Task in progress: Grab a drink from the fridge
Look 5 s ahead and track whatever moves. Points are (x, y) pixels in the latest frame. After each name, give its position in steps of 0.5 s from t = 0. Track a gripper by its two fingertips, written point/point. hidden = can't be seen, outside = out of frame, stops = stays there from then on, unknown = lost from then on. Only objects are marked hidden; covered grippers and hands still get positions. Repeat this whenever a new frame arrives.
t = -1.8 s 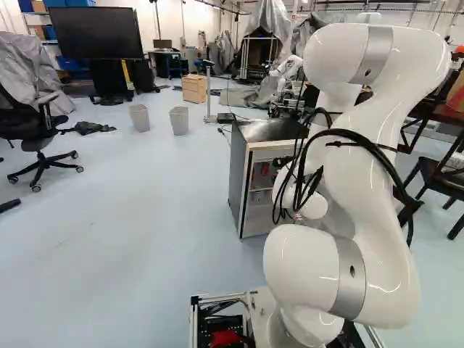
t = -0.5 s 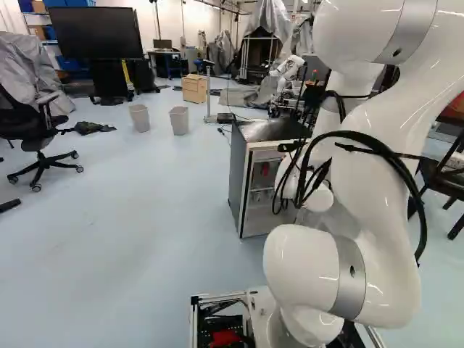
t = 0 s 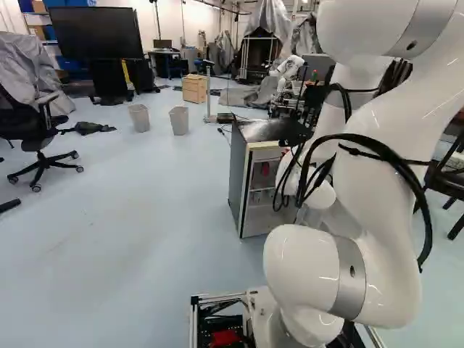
red soda can: (286, 157) (286, 156) (285, 153) (283, 143) (281, 136) (279, 133) (276, 130) stops
robot's right gripper: (284, 152)/(296, 152) (285, 152)/(296, 152) (287, 148)/(299, 147) (281, 141)/(292, 140) (279, 132)/(290, 131) (277, 128)/(288, 127) (273, 125)/(283, 124) (268, 122)/(278, 121) (268, 122)/(277, 121) (267, 124)/(277, 124) (267, 126)/(277, 126)

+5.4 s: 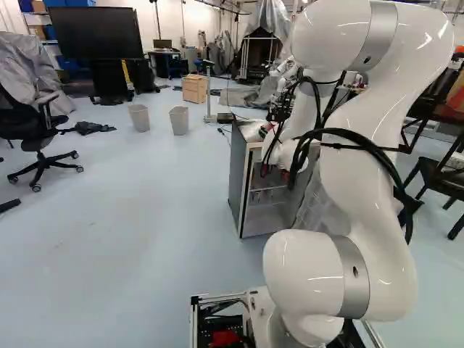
robot's right gripper: (264, 126)/(279, 127) (260, 129)/(286, 130) (266, 127)/(294, 128) (282, 127)/(312, 130) (299, 132)/(330, 138) (312, 138)/(344, 148) (325, 144)/(358, 156) (338, 141)/(372, 154) (349, 139)/(384, 153) (357, 140)/(392, 157) (362, 145)/(396, 163)

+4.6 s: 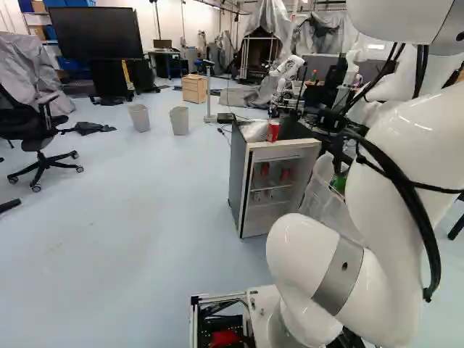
black mini fridge door: (348, 212) (348, 212) (348, 212) (348, 212) (348, 212) (348, 212) (343, 212) (324, 209) (306, 206) (293, 204) (284, 200)
robot's right gripper: (358, 141)/(393, 158) (362, 147)/(396, 165) (362, 156)/(395, 175) (369, 156)/(400, 176) (364, 160)/(394, 179) (358, 168)/(386, 187) (354, 176)/(382, 197) (350, 182)/(379, 204) (347, 185)/(377, 207) (347, 189)/(381, 209) (348, 192)/(386, 206)

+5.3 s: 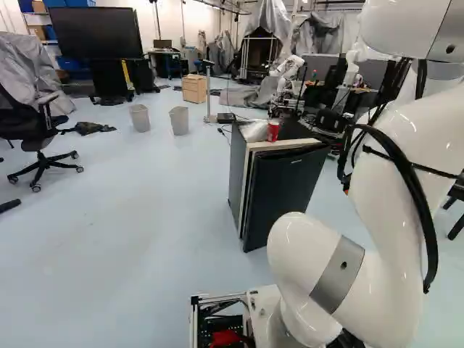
robot's right gripper: (346, 193)/(385, 202) (338, 198)/(374, 198) (323, 199)/(353, 192) (304, 195)/(330, 186) (287, 190)/(311, 181) (273, 182)/(297, 175) (273, 178)/(298, 175) (279, 177)/(304, 178) (285, 178)/(311, 182) (292, 180)/(318, 186) (295, 180)/(322, 187)

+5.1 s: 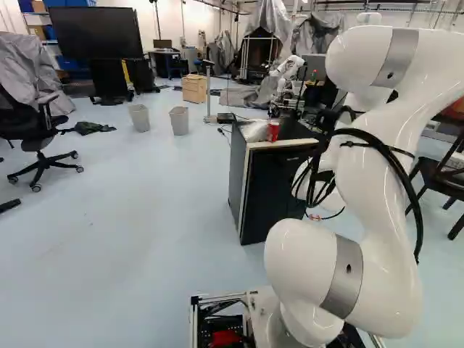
robot's right gripper: (294, 180)/(322, 187) (285, 174)/(313, 179) (278, 167)/(306, 171) (273, 167)/(301, 170) (271, 165)/(299, 168) (271, 164)/(297, 166) (270, 163)/(296, 165) (269, 162)/(296, 164) (269, 163)/(296, 164) (270, 165)/(298, 167) (270, 159)/(299, 162)

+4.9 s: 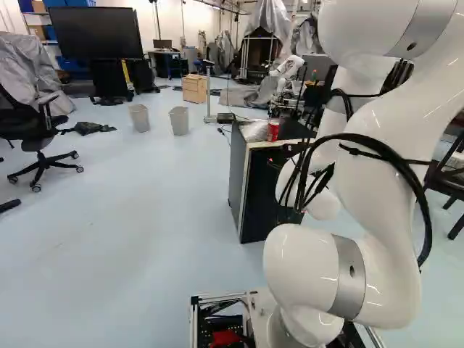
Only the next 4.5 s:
robot's right gripper: (270, 161)/(299, 163) (269, 154)/(300, 156) (267, 147)/(296, 149) (265, 143)/(293, 144) (265, 137)/(293, 137) (263, 137)/(290, 137) (261, 135)/(288, 135) (260, 133)/(286, 133) (259, 131)/(284, 130) (257, 129)/(282, 128)

